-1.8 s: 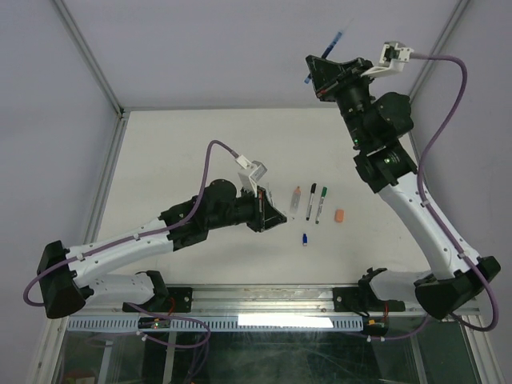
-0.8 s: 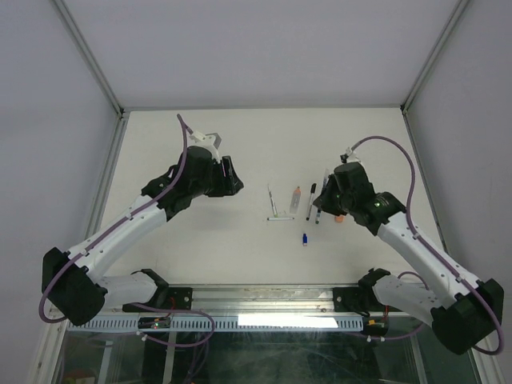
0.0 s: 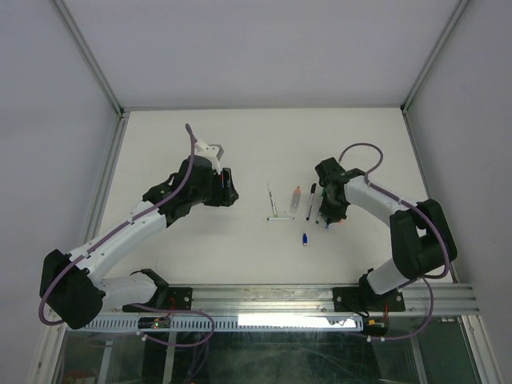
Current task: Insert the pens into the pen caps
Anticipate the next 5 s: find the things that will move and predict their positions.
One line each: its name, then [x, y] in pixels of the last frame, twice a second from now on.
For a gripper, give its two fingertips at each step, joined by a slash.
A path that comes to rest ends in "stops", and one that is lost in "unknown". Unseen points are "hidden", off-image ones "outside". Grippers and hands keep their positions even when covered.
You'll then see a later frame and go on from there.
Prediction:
orange highlighter with translucent barrel: [295, 199] [295, 199] [295, 199] [295, 199] [295, 199] [289, 201] [252, 215] [229, 222] [233, 217] [234, 211] [236, 208]
robot's left gripper: [223, 194]/[237, 195] [221, 193]/[235, 194] [220, 192]/[234, 194] [216, 190]/[231, 191] [215, 189]/[230, 190] [215, 189]/[230, 190] [212, 186]/[230, 186] [214, 198]/[232, 195] [222, 207]/[237, 205] [239, 207]/[241, 207] [238, 209]/[240, 209]
robot's right gripper: [328, 220]/[330, 220] [327, 223]/[332, 224] [317, 203]/[324, 205] [293, 200]/[304, 202] [291, 203]/[303, 205] [292, 204]/[297, 204] [256, 214]/[261, 213] [226, 232]/[231, 231] [228, 224]/[234, 223] [233, 217]/[238, 216] [230, 224]/[242, 221]

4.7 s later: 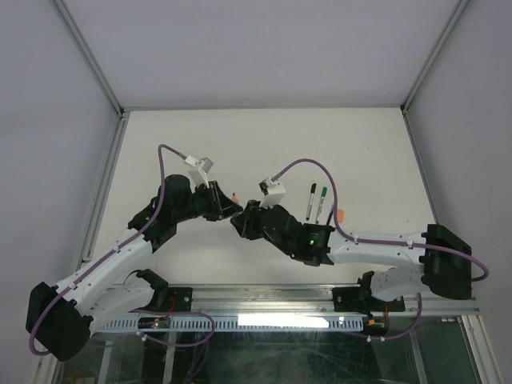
orange highlighter with translucent barrel: [235, 209] [236, 208] [236, 207] [237, 205] [237, 198] [234, 193] [229, 189] [228, 191] [227, 192] [221, 189] [209, 185]
orange cap: [339, 215] [339, 215] [339, 215] [339, 215] [339, 215] hidden hidden [339, 215] [340, 216] [319, 218] [300, 220]
robot's left gripper: [239, 207]/[241, 207] [238, 209]/[240, 209] [237, 208]/[240, 208] [236, 208]/[242, 208] [238, 204]/[241, 204] [234, 195]/[237, 195] [229, 195]/[233, 195] [228, 197]/[231, 197] [227, 197]/[230, 197] [225, 197]/[229, 197] [207, 187]/[211, 187]
robot's right gripper: [233, 218]/[240, 217] [230, 225]/[241, 222] [230, 229]/[236, 227] [234, 219]/[239, 218] [233, 215]/[237, 214] [257, 213]/[269, 214] [336, 212]/[347, 218] [339, 215]/[351, 220] [338, 216]/[347, 219] [336, 211]/[341, 212] [278, 234]/[283, 232]

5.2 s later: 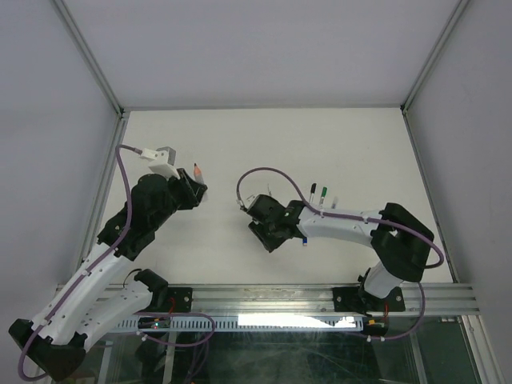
robot's left gripper: [200, 186]/[204, 186] [199, 188]/[203, 187] [200, 188]/[204, 188] [200, 188]/[204, 187] [199, 189]/[203, 188] [198, 190]/[202, 189] [198, 189]/[202, 189] [198, 190]/[203, 189] [199, 190]/[203, 190] [199, 190]/[203, 190] [209, 191]/[213, 192]
robot's right gripper: [268, 246]/[273, 241] [266, 253]/[277, 242] [268, 250]/[280, 240] [265, 237]/[275, 225] [273, 251]/[264, 235] [269, 249]/[258, 239] [270, 249]/[265, 246] [263, 254]/[263, 249] [262, 249]/[269, 245] [264, 249]/[267, 247] [273, 247]/[277, 246]

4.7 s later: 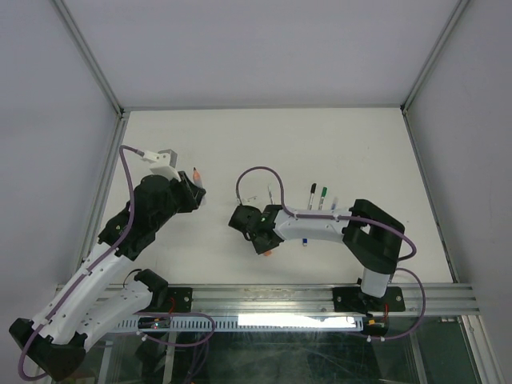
orange highlighter with translucent barrel: [199, 186] [214, 189] [229, 198] [248, 216] [265, 230] stops
orange cap: [266, 250] [276, 247] hidden hidden [284, 210] [281, 209] [277, 211] [276, 211] [275, 213] [271, 215] [269, 218]
robot's left gripper: [199, 190]/[203, 190] [215, 192]/[218, 193] [228, 203]/[232, 203] [253, 224]/[256, 226] [264, 237]/[267, 239] stops
robot's right gripper: [265, 248]/[268, 246] [273, 245]/[277, 244] [285, 229]/[289, 231] [288, 210]/[291, 212] [285, 204]/[287, 207] [281, 202]/[283, 204] [277, 205]/[280, 208] [276, 206]/[279, 208] [276, 208]/[278, 210] [271, 209]/[274, 211] [269, 212]/[273, 214]

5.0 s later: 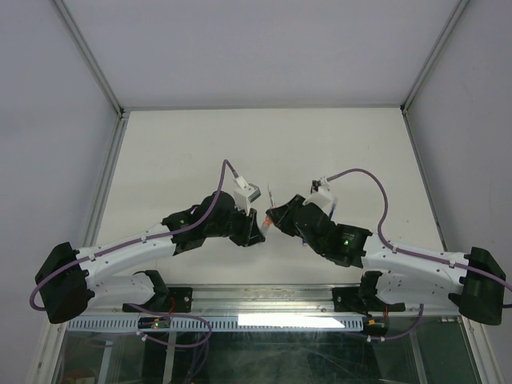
orange highlighter with translucent barrel: [263, 229] [262, 230] [257, 229] [259, 219] [260, 217] [262, 219] [264, 219] [263, 219] [254, 218] [242, 232] [248, 230]
orange cap: [269, 218] [266, 220] [262, 219] [263, 207] [264, 205] [266, 208] [268, 210] [267, 210] [259, 209] [248, 224] hidden
robot's left gripper: [261, 235]/[264, 237] [259, 235]/[262, 237] [255, 234]/[258, 236] [257, 226]/[260, 227] [258, 224]/[262, 226] [262, 225]/[265, 227] [263, 226]/[266, 228] [263, 226]/[266, 228] [254, 222]/[257, 224] [238, 237]/[241, 239] [245, 236]/[248, 238]
robot's right gripper: [269, 213]/[272, 214] [266, 216]/[269, 217] [261, 217]/[264, 218] [258, 219]/[268, 221] [268, 205]/[280, 208] [266, 196]/[279, 200] [264, 195]/[274, 198] [265, 201]/[270, 203] [256, 201]/[261, 203] [242, 221]/[247, 223] [251, 219]/[256, 221]

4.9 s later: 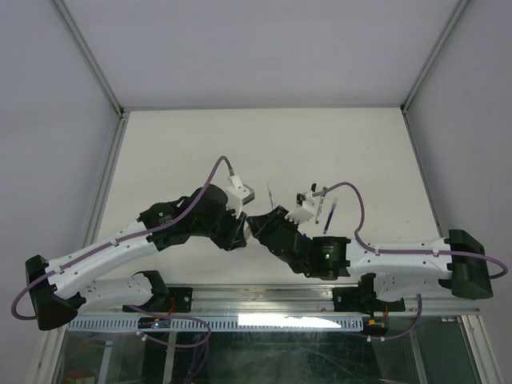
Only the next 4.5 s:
orange highlighter with translucent barrel: [246, 232] [259, 218] [264, 203] [272, 204] [274, 211] [273, 215] [279, 208] [314, 209] [342, 217] [344, 225]
orange cap: hidden hidden [271, 187] [279, 190] [280, 197] [280, 200] [287, 193] hidden hidden [351, 217]
robot's left gripper: [242, 238]/[246, 240] [258, 219]/[261, 222] [264, 205]/[267, 207] [273, 208]/[277, 210] [272, 215]/[275, 217] [273, 217]/[276, 220] [271, 217]/[276, 222] [254, 200]/[262, 205] [246, 203]/[256, 208] [242, 203]/[253, 208]
robot's right gripper: [248, 221]/[253, 223] [263, 201]/[269, 202] [281, 204]/[294, 206] [276, 211]/[289, 213] [277, 207]/[289, 210] [272, 207]/[282, 209] [274, 206]/[278, 207] [320, 199]/[324, 201] [349, 218]/[353, 220] [347, 217]/[358, 222]

